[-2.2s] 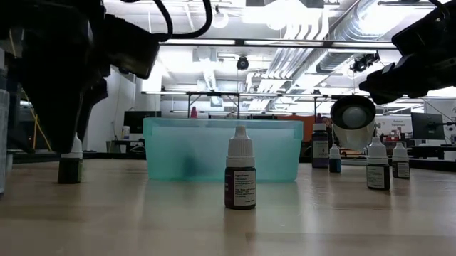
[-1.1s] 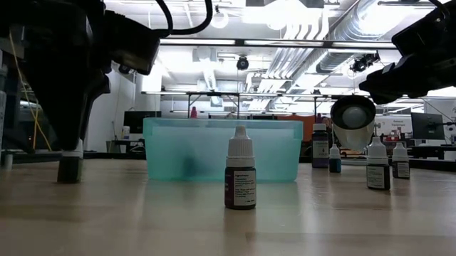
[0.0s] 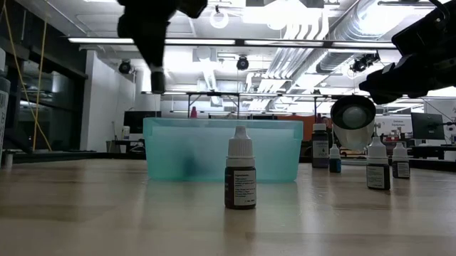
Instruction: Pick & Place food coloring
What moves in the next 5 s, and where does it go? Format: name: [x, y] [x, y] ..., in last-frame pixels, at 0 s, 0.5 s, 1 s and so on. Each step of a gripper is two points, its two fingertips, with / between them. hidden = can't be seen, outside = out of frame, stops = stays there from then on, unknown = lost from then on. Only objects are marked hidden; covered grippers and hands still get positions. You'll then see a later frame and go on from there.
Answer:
small dark dropper bottle with white cap: [157, 78] [178, 104] [198, 130] [218, 156] hidden hidden hidden hidden hidden hidden hidden
robot's left gripper: [157, 68]/[159, 67] [201, 87]/[203, 85] [216, 121]/[218, 121] [219, 139]/[221, 139] [227, 145]/[230, 145] [224, 145]/[232, 145] [225, 139]/[232, 139] [238, 85]/[245, 83] [189, 42]/[203, 33] [124, 29]/[140, 22] [7, 51]/[28, 48]

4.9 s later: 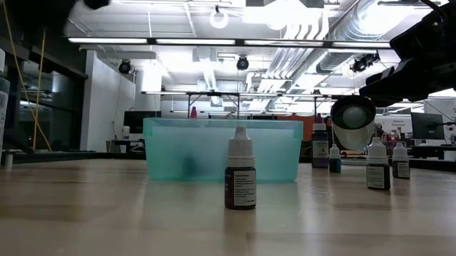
small dark dropper bottle with white cap: hidden hidden hidden hidden hidden hidden hidden hidden [74, 78] [162, 72] [198, 100]
robot's left gripper: [37, 45]/[57, 40] outside outside outside outside outside outside outside [84, 62]/[87, 61] [163, 63]/[165, 62] [195, 94]/[198, 93]

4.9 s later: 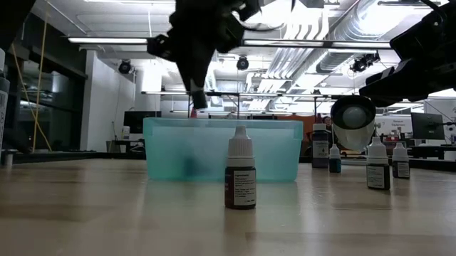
small dark dropper bottle with white cap: [197, 93] [205, 133] hidden hidden hidden hidden hidden hidden hidden hidden hidden
robot's left gripper: [192, 87]/[194, 86] [200, 125]/[202, 125] [204, 142]/[206, 141] [202, 149]/[205, 149] [197, 151]/[207, 149] [204, 105]/[214, 101] [183, 54]/[194, 47] [86, 47]/[95, 36] [29, 32]/[30, 15] outside outside

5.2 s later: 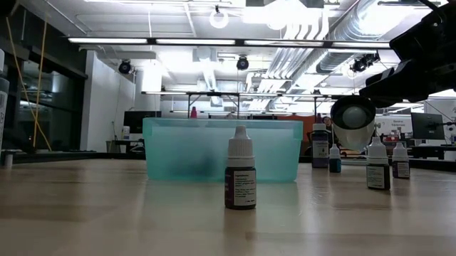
large food coloring bottle with black tip: [2, 121] [2, 121] [2, 121] [2, 121] [2, 121] [2, 121] [2, 121] [2, 121] [73, 43] [138, 55] [193, 75]
robot's left gripper: outside [26, 25]/[16, 5] [11, 39]/outside [25, 43]/[11, 25] [25, 63]/[3, 36] outside outside outside [72, 32]/[65, 15] [154, 32]/[154, 21] [186, 70]/[190, 65]

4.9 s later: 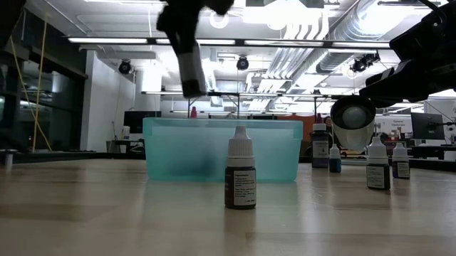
large food coloring bottle with black tip: [190, 65] [208, 115] [216, 129] [222, 139] stops
robot's left gripper: [182, 59]/[186, 53] [200, 102]/[207, 99] [212, 112]/[222, 110] [214, 129]/[224, 129] [213, 133]/[222, 133] [211, 134]/[225, 132] [224, 116]/[238, 113] [234, 79]/[247, 74] [212, 32]/[221, 20] outside outside

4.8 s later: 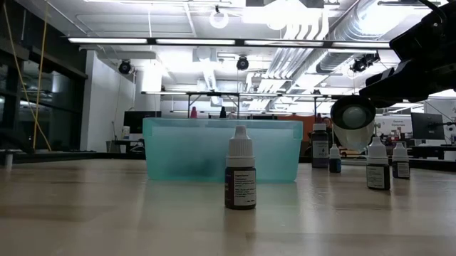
small dropper bottle with purple label: [240, 171] [240, 171] [240, 171] [240, 171] [240, 171] [240, 171] [240, 171] [243, 170] [247, 136] [252, 97] [257, 59]
robot's left gripper: outside [181, 32]/outside [232, 90]/[212, 76] [242, 131]/[223, 120] [253, 145]/[234, 139] [253, 152]/[234, 149] [261, 158]/[245, 156] [254, 157]/[251, 157] [257, 135]/[256, 133] [269, 24]/[271, 21] [262, 33]/[266, 30]

